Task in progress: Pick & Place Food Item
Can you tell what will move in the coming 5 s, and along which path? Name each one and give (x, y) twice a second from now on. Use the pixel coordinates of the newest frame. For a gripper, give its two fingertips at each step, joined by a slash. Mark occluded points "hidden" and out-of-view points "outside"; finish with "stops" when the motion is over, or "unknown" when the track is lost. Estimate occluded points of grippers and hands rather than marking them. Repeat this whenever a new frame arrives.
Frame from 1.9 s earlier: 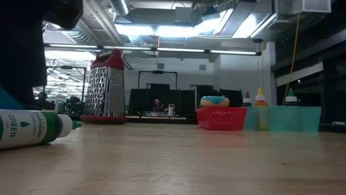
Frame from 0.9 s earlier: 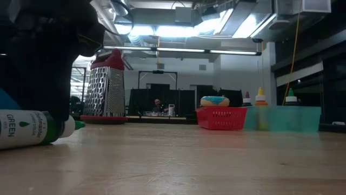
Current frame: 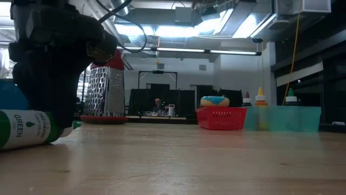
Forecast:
green food coloring bottle: (33, 128) (33, 128) (30, 128) (24, 128) (22, 128) (27, 127) (27, 127) (27, 127) (35, 126) (44, 125) (115, 95)
robot's left gripper: (57, 128)/(67, 127) (55, 122)/(66, 119) (68, 122)/(80, 119) (58, 134)/(68, 135) (66, 137)/(69, 138) (135, 93)/(137, 92) (93, 98)/(95, 91) (74, 116)/(74, 116) (63, 132)/(61, 138) (79, 130)/(79, 132) (151, 94)/(155, 93)

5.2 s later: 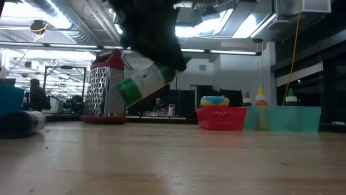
green food coloring bottle: (150, 81) (194, 34) hidden hidden hidden hidden hidden hidden (238, 11) (265, 57) (268, 74)
robot's left gripper: (175, 72)/(180, 71) outside outside outside outside outside outside outside outside outside outside
robot's right gripper: outside outside outside outside outside outside outside outside (224, 4)/(230, 8) (258, 58)/(263, 61) (257, 73)/(264, 75)

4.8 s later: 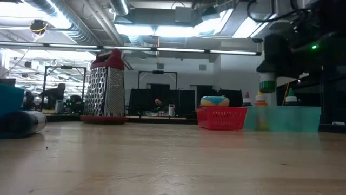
green food coloring bottle: (268, 70) (269, 80) (273, 88) (275, 90) (280, 122) stops
robot's left gripper: outside outside outside outside outside outside outside (79, 63)/(88, 66) (47, 61)/(43, 61) (32, 82)/(32, 82) (18, 94)/(17, 94)
robot's right gripper: (258, 70)/(264, 72) (259, 81)/(265, 82) (265, 86)/(271, 87) (266, 88)/(273, 88) (263, 88)/(276, 89) (261, 87)/(274, 88) (239, 47)/(251, 49) (238, 34)/(249, 37) stops

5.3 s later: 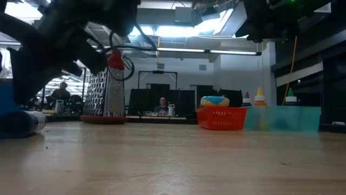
dark food coloring bottle: (23, 124) (25, 124) (120, 127) (179, 129) (201, 129) (203, 129) (203, 129) (224, 130) (245, 131) (253, 132) (257, 132)
robot's left gripper: (18, 101)/(17, 101) (13, 111)/(12, 111) (80, 123)/(80, 123) (175, 46)/(176, 43) outside outside stops
robot's right gripper: (236, 35)/(247, 39) (236, 35)/(247, 39) (236, 35)/(247, 39) (228, 39)/(235, 49) (227, 80)/(236, 93) (201, 46)/(219, 70) (164, 97)/(196, 110) (153, 106)/(189, 116) (201, 67)/(238, 70) (231, 122)/(270, 119) (236, 147)/(259, 147)

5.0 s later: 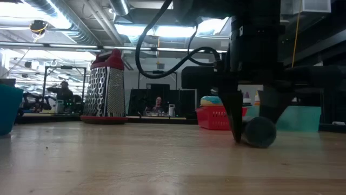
dark food coloring bottle: (257, 132) (238, 111) (239, 68) (259, 62) (270, 87) (271, 109) (272, 119) stops
robot's left gripper: outside outside outside (131, 41)/(112, 24) (122, 32)/(100, 13) (125, 37)/(103, 21) (132, 43)/(113, 30) (137, 52)/(121, 42) (148, 43)/(141, 35) outside outside
robot's right gripper: (236, 147)/(259, 147) (228, 128)/(240, 128) (227, 67)/(236, 67) (249, 61)/(257, 61) (269, 84)/(276, 83) (258, 91)/(271, 90) (252, 93)/(268, 93) (227, 66)/(242, 72) outside outside outside

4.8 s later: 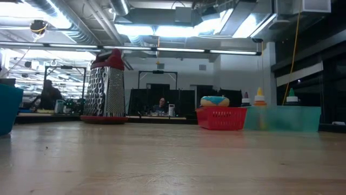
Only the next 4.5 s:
robot's left gripper: outside outside outside outside outside outside (73, 34)/(51, 24) (83, 51)/(66, 45) (83, 50)/(65, 45) (80, 49)/(60, 42)
robot's right gripper: outside outside outside outside outside outside/(333, 1) outside/(336, 16) outside/(336, 21) outside outside

